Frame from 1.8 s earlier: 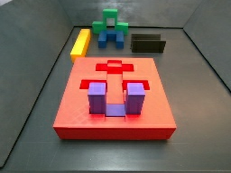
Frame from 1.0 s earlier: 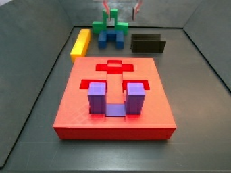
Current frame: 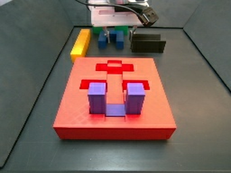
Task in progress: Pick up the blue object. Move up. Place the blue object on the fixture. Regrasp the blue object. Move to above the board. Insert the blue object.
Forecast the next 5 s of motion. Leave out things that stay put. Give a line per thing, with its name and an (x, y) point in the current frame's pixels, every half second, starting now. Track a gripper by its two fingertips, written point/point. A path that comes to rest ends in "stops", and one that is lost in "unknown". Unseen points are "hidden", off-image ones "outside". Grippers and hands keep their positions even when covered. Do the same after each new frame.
blue U-shaped block: (111, 39) (111, 39) (111, 39) (111, 38) (109, 38) (110, 39) (110, 39) (110, 34) (109, 26) (110, 17) (124, 12)
gripper: (130, 40)/(110, 41) (129, 42)/(109, 43) (128, 43)/(108, 44) (128, 43)/(108, 44) (123, 42)/(114, 43) (123, 44)/(114, 44) (123, 44)/(114, 44) (124, 34)/(115, 34) (119, 36)/(109, 36) (124, 24)/(114, 23) (140, 15)/(129, 15)

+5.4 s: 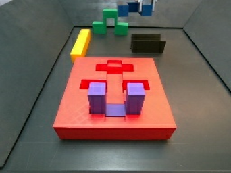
blue U-shaped block: (135, 8) (144, 17) (151, 19) (155, 23) (156, 29) (154, 33) (152, 36) stops
gripper: (152, 10)/(140, 11) (162, 17)/(150, 18) (170, 19)/(158, 20) (173, 19)/(161, 20) (175, 26)/(163, 27) (172, 27)/(161, 28) (169, 33)/(158, 33) (175, 33)/(152, 34) (181, 30)/(156, 30) (190, 34)/(163, 33) (195, 38)/(166, 35)

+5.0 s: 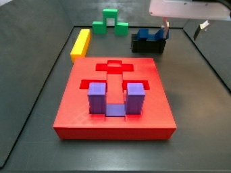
blue U-shaped block: (152, 37) (152, 37) (152, 37) (152, 37) (152, 37) (152, 37) (152, 37) (152, 37) (152, 37) (153, 36) (156, 35)
gripper: (195, 38)/(166, 35) (203, 27)/(174, 25) (198, 13)/(171, 12) (191, 11)/(164, 12) (183, 25)/(158, 29) (181, 26)/(157, 31) (182, 29)/(157, 33) (179, 31)/(155, 35) (179, 32)/(156, 36) (178, 33)/(155, 37) (173, 33)/(162, 35)

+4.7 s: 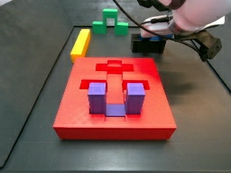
blue U-shaped block: (155, 36) (157, 35) (157, 34) (157, 33) (162, 0) hidden hidden hidden hidden hidden hidden
gripper: (171, 33)/(161, 35) (173, 33)/(163, 34) (173, 32)/(163, 34) (173, 30)/(163, 32) outside outside outside outside outside outside (157, 14)/(137, 14)

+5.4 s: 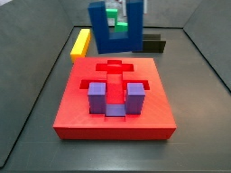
blue U-shaped block: (117, 28) (122, 37) (125, 47) (121, 48) (117, 43) (116, 46) (118, 48) (117, 48) (114, 46) (113, 43) (113, 40)
gripper: (144, 11)/(125, 14) (143, 32)/(126, 35) (148, 35)/(132, 36) (145, 37)/(130, 38) (140, 31)/(124, 32) (136, 35)/(120, 35) (140, 37)/(124, 36) (143, 43)/(127, 42) (139, 41)/(124, 40) (135, 31)/(119, 30) (136, 30)/(120, 30)

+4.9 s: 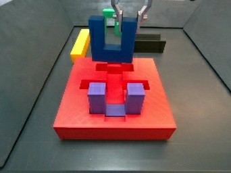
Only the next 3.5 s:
blue U-shaped block: (113, 40) (113, 40) (118, 48) (121, 51) (116, 50) (109, 51) (111, 53) (114, 55)
gripper: (136, 30)/(120, 29) (135, 31)/(119, 31) (138, 42)/(123, 42) (145, 41)/(130, 41) (138, 41)/(123, 41) (132, 41)/(116, 41) (137, 42)/(122, 42) (135, 47)/(120, 47)

